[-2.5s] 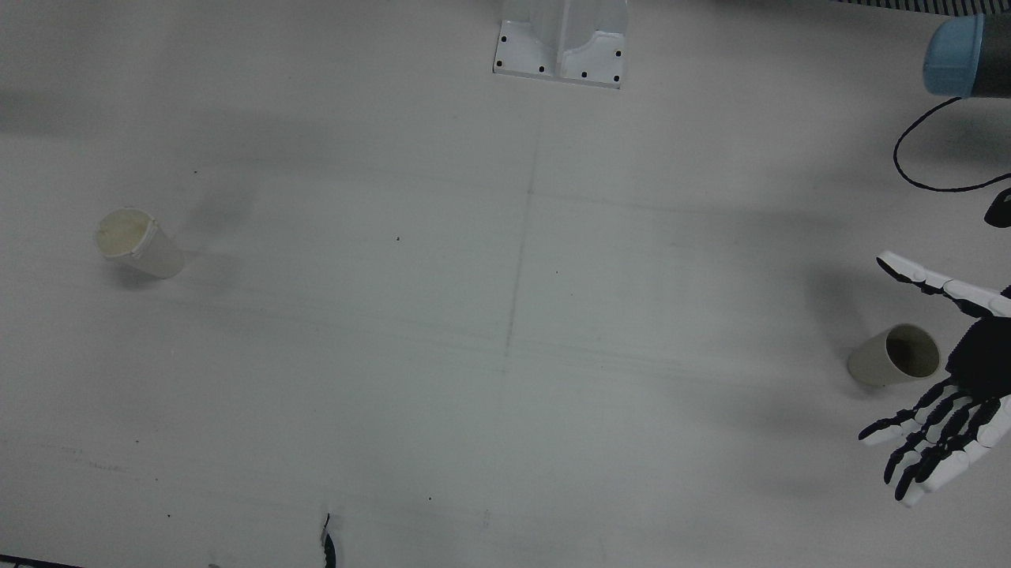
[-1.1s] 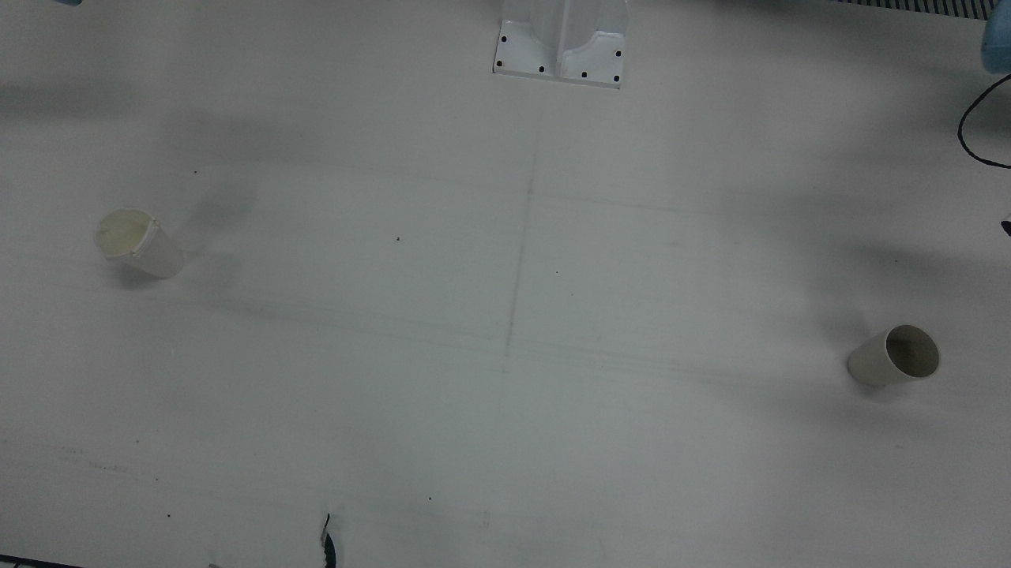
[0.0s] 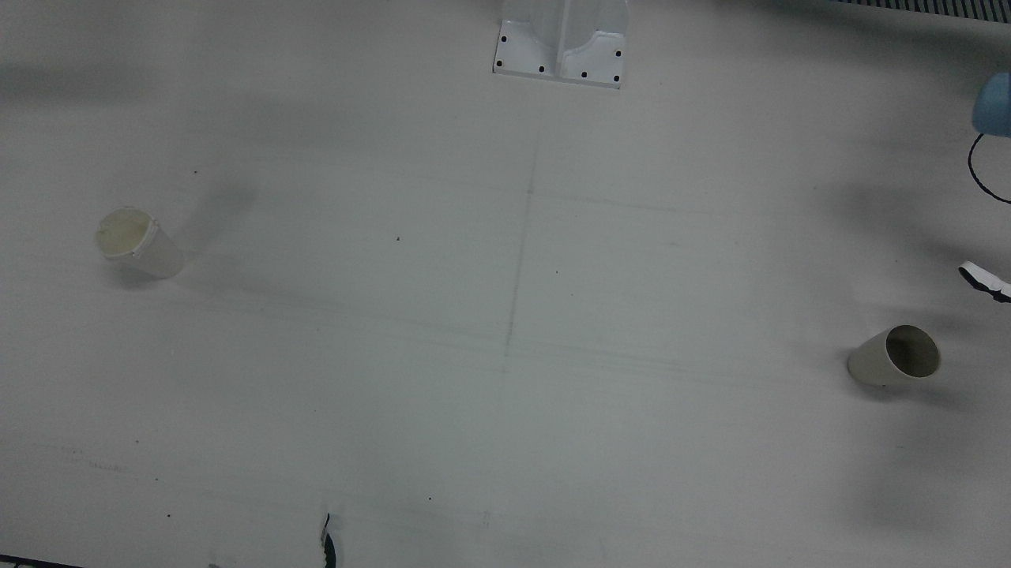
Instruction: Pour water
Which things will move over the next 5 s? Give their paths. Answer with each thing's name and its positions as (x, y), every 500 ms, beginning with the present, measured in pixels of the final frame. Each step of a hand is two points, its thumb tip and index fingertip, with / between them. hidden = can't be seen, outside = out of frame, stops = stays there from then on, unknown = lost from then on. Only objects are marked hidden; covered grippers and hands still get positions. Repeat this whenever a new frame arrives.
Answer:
grey-beige cup: (894, 357) (894, 357) (894, 357) (894, 357) (894, 357) (894, 357) (894, 357) (877, 347) stops
right robot hand: (962, 268)/(1009, 447) (975, 275)/(1009, 439) (970, 271)/(1009, 431) (952, 271)/(992, 426) (914, 284)/(932, 425) (903, 283)/(908, 415) (891, 283)/(884, 405) (860, 288)/(849, 399) (849, 294)/(839, 400) (847, 299)/(843, 385) (846, 304)/(848, 366)

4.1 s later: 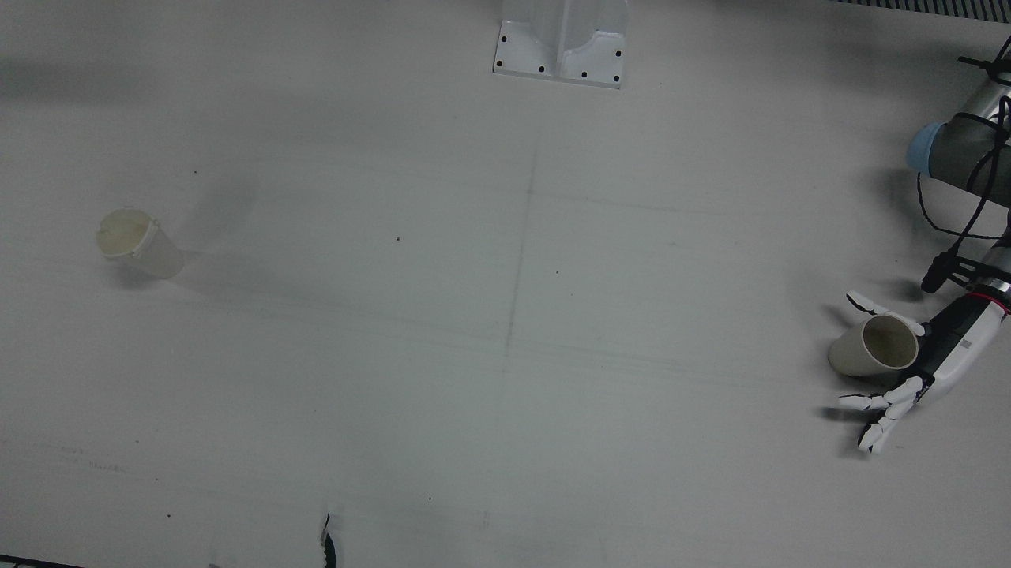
grey-beige cup: (874, 347) (874, 347) (874, 347) (876, 345) (888, 340) (918, 332) (936, 331) (947, 336) (957, 342) (964, 343) (969, 343)
left robot hand: outside outside outside outside outside outside outside outside (130, 167)/(49, 246) (149, 181)/(75, 259) (172, 196)/(105, 273)
right robot hand: (848, 295)/(839, 401) (847, 300)/(844, 382) (845, 305)/(849, 364) (845, 307)/(853, 357) (853, 307)/(865, 352) (879, 303)/(896, 344) (895, 305)/(915, 345) (905, 312)/(927, 352) (915, 319)/(938, 359) (921, 320)/(946, 360) (926, 320)/(953, 361)

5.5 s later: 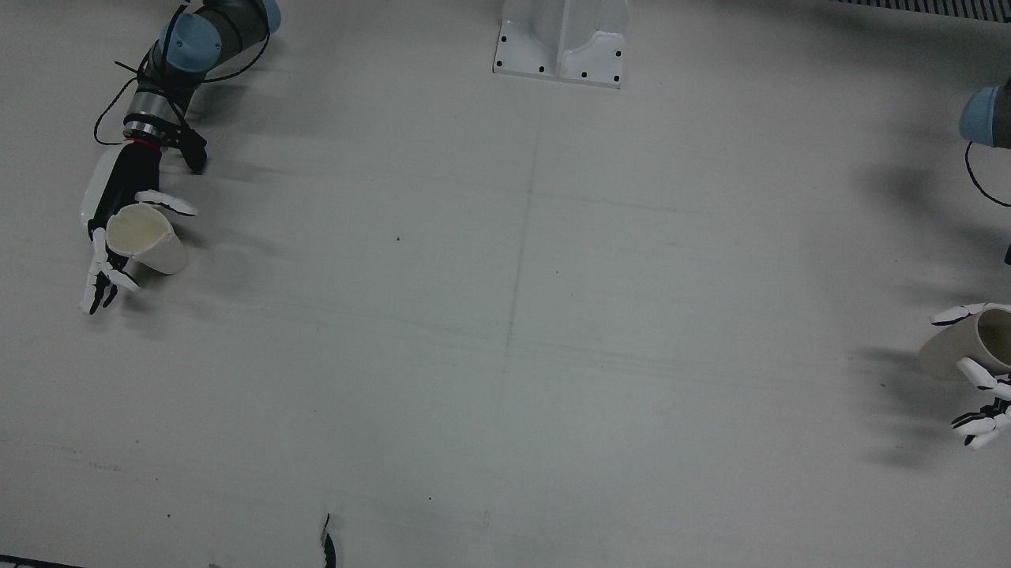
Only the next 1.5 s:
grey-beige cup: (975, 344) (978, 344) (944, 340) (880, 331)
white translucent cup: (147, 240) (147, 237) (132, 227) (106, 213)
left robot hand: (196, 213)/(137, 289) (197, 232)/(154, 261) (187, 240)/(150, 239) (167, 237)/(126, 222)
right robot hand: (932, 320)/(960, 361) (935, 320)/(965, 361) (903, 314)/(926, 354) (842, 301)/(851, 341)

